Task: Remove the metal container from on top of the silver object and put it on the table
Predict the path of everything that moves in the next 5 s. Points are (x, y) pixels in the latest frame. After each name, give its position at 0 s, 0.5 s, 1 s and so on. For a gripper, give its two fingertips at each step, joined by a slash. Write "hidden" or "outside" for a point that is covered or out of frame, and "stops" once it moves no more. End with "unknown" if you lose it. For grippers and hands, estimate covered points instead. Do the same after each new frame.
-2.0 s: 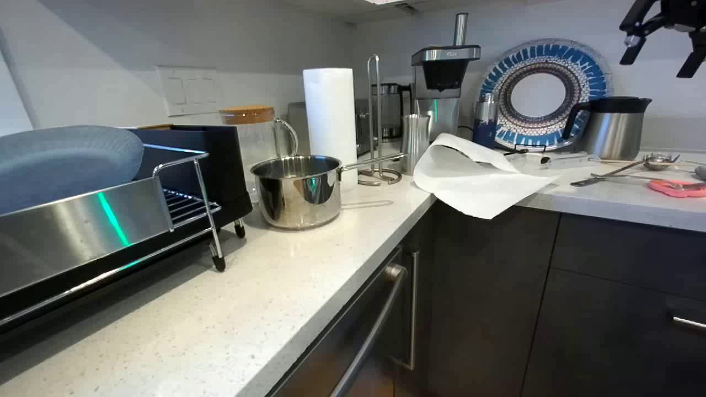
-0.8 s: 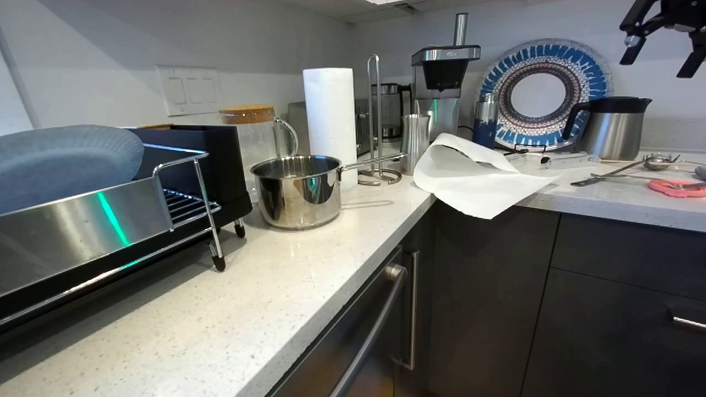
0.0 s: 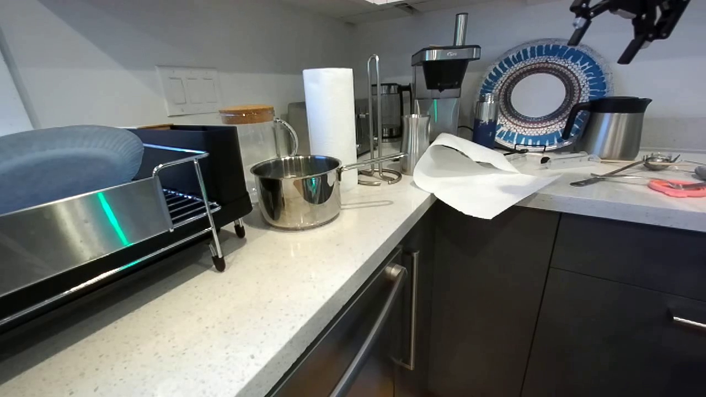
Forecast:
gripper: (623, 64)/(576, 49) (560, 39)/(521, 26) (536, 38)/(502, 29) (537, 32)/(503, 24) (525, 16)/(492, 9) (497, 20)/(467, 14) (489, 23)/(460, 18) (489, 21)/(460, 16) (488, 15)/(460, 11) (476, 25)/(450, 23) (467, 32)/(453, 32)

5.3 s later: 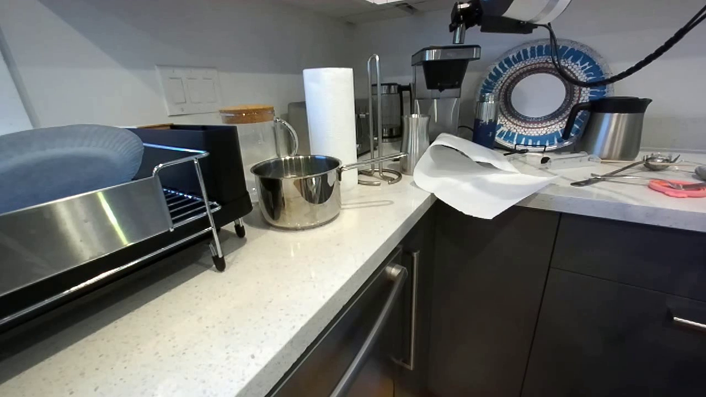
small metal cylindrical container: (459, 28) (452, 21) (446, 10) (464, 12) (487, 40) (504, 64) (511, 74) (518, 85) (539, 106) (558, 132) hidden
gripper: (461, 30)/(452, 30) (452, 22)/(443, 22) (446, 10)/(437, 9) (465, 12)/(455, 11) (496, 34)/(484, 33) (516, 83)/(505, 82) (519, 87)/(507, 85) (519, 87)/(507, 86) (543, 108)/(530, 107) (567, 135)/(553, 135) (568, 145)/(555, 143)

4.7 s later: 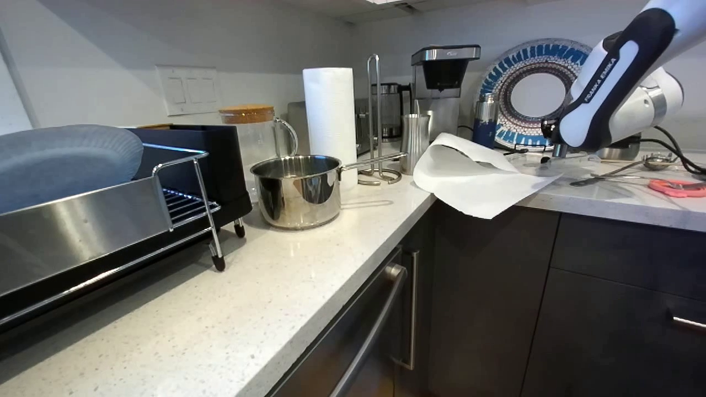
small metal cylindrical container: (561, 142) hidden hidden hidden hidden hidden hidden hidden (606, 158) stops
gripper: (566, 144)/(553, 143) (572, 147)/(558, 146) (577, 141)/(564, 139) (593, 138)/(578, 136) (617, 136)/(601, 135) (626, 149)/(610, 149) (620, 154)/(604, 154) (624, 153)/(596, 153) (628, 150)/(588, 151) (628, 143)/(585, 148) (638, 138)/(592, 146)

